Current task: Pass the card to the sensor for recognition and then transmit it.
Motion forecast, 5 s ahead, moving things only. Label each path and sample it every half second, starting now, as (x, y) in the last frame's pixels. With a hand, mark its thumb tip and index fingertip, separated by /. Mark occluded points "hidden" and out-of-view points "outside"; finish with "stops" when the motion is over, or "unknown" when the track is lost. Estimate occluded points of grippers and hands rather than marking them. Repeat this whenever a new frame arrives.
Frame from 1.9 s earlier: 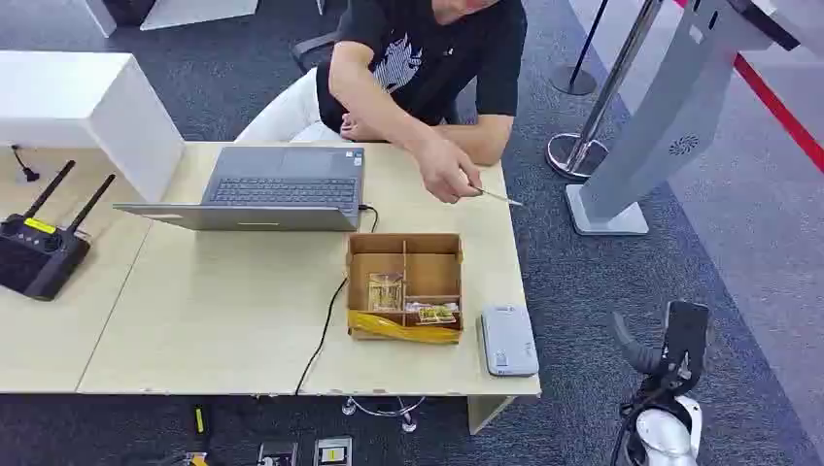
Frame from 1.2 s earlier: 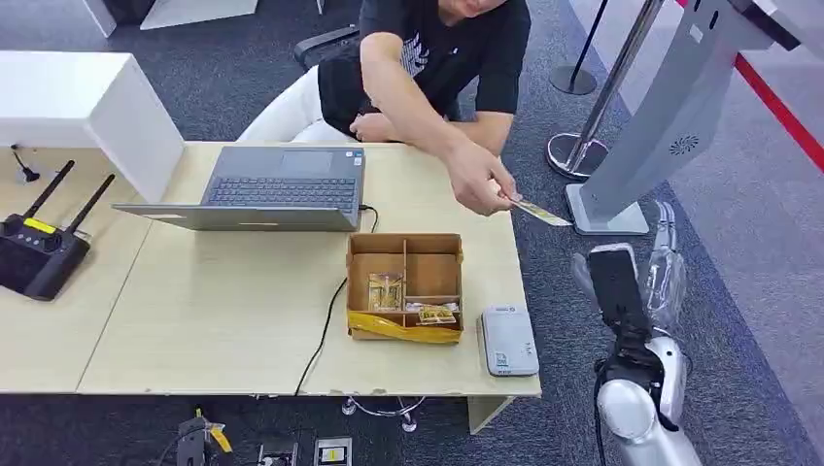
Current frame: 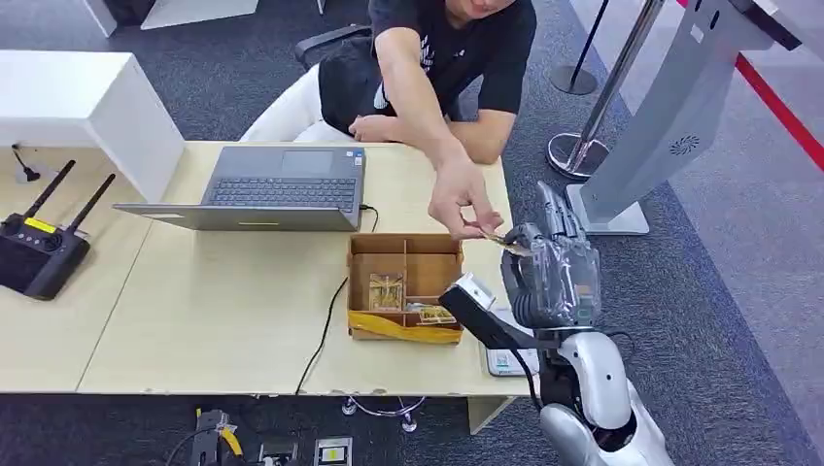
thin yellowish card: (506, 243) (528, 251) (520, 268) (518, 283) (537, 297) (535, 307) (523, 315) (512, 322) (511, 319) (508, 290) (483, 239)
five-fingered robot hand: (509, 252)/(510, 237) (525, 257)/(524, 243) (521, 274)/(518, 262) (520, 288)/(515, 279) (536, 303)/(535, 293) (535, 313)/(533, 301) (526, 321)/(523, 310) (517, 328)/(513, 318) (514, 325)/(511, 315) (507, 296)/(503, 286) (482, 244)/(477, 234)
human hand on the left: (483, 233)/(494, 233) (442, 118)/(448, 126) (390, 110)/(386, 122) (357, 106)/(348, 121) (361, 96)/(338, 115) (339, 63)/(313, 81) (332, 54)/(307, 73) (336, 56)/(310, 77) (361, 72)/(335, 91) (380, 91)/(374, 110) (432, 183)/(435, 186)
human hand on the right: (358, 118)/(349, 129) (364, 118)/(357, 129) (363, 107)/(355, 120) (361, 106)/(353, 118) (355, 97)/(349, 110) (490, 200)/(487, 219) (491, 201)/(492, 218) (430, 158)/(434, 171) (356, 100)/(353, 112) (351, 111)/(339, 118) (354, 115)/(348, 124)

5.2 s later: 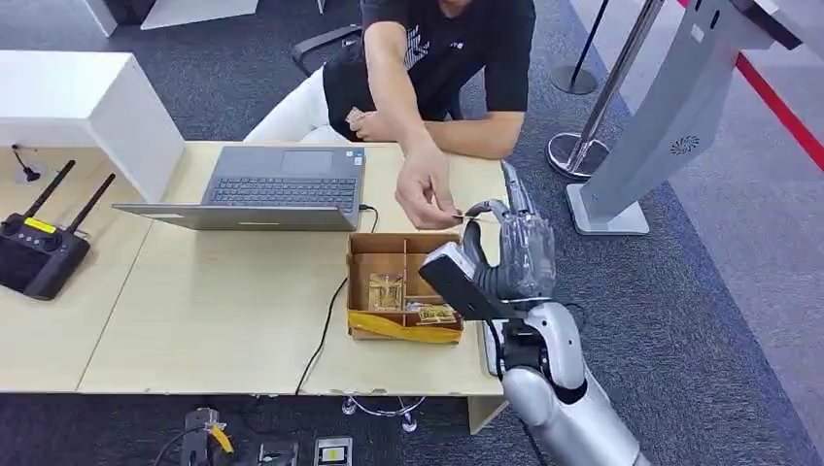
thin yellowish card: (474, 219) (427, 176) (375, 125) (350, 103) hidden hidden hidden hidden hidden hidden hidden
five-fingered robot hand: (472, 223)/(466, 214) (440, 241)/(454, 197) (430, 282)/(459, 199) (451, 312)/(472, 226) (451, 325)/(467, 241) (436, 329)/(448, 249) (420, 333)/(429, 257) (416, 334)/(424, 261) stops
human hand on the left: (453, 220)/(460, 216) (419, 177)/(430, 177) (373, 123)/(380, 129) (357, 102)/(339, 112) (372, 108)/(337, 121) (371, 110)/(342, 121) stops
human hand on the right: (355, 116)/(352, 126) (370, 118)/(363, 128) (376, 110)/(362, 122) (358, 99)/(341, 113) (351, 111)/(339, 120) (354, 114)/(341, 123) stops

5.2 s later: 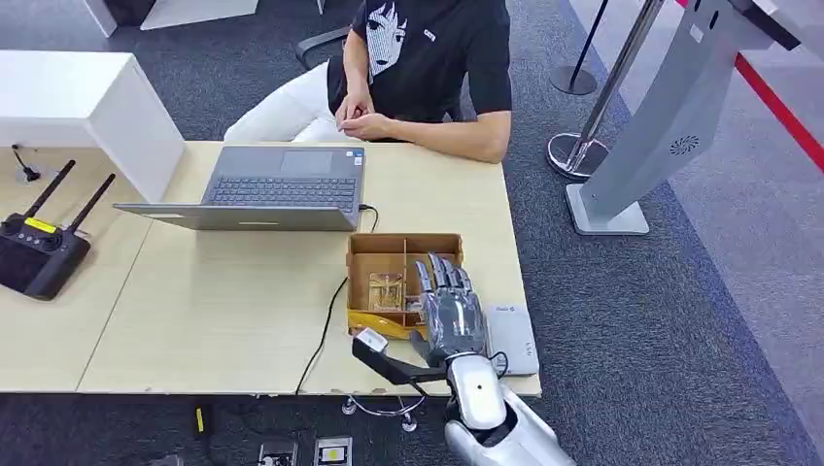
yellow printed card: (436, 313) (436, 313) (436, 313) (436, 313) (436, 313) (436, 313) (433, 309) (424, 292) (406, 260) (384, 222) (379, 164)
five-fingered robot hand: (415, 332)/(418, 263) (416, 333)/(421, 264) (419, 331)/(423, 262) (422, 331)/(427, 260) (426, 329)/(432, 261) (431, 326)/(434, 269) (433, 315)/(433, 282) (430, 293)/(427, 275) (417, 256)/(410, 243) (391, 226)/(389, 204) (396, 234)/(416, 181)
human hand on the left: (371, 112)/(346, 122) (371, 112)/(346, 122) (371, 112)/(346, 122) (371, 112)/(348, 121) (401, 196)/(380, 203) (420, 246)/(399, 252) (420, 246)/(399, 252) (418, 241)/(393, 246) (412, 229)/(378, 234) (396, 213)/(371, 227) (380, 158)/(365, 172)

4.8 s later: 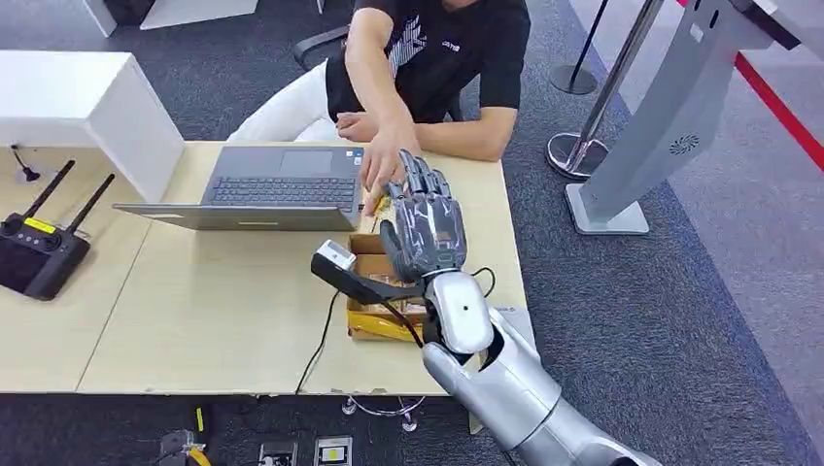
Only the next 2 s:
yellow printed card: (384, 203) (372, 104) (344, 115) stops
five-fingered robot hand: (385, 223)/(390, 185) (413, 250)/(456, 175) (520, 284)/(591, 242) outside outside
human hand on the left: (390, 200)/(368, 212) (364, 97)/(359, 111) (354, 108)/(334, 113) (366, 107)/(333, 118) (368, 107)/(335, 126)

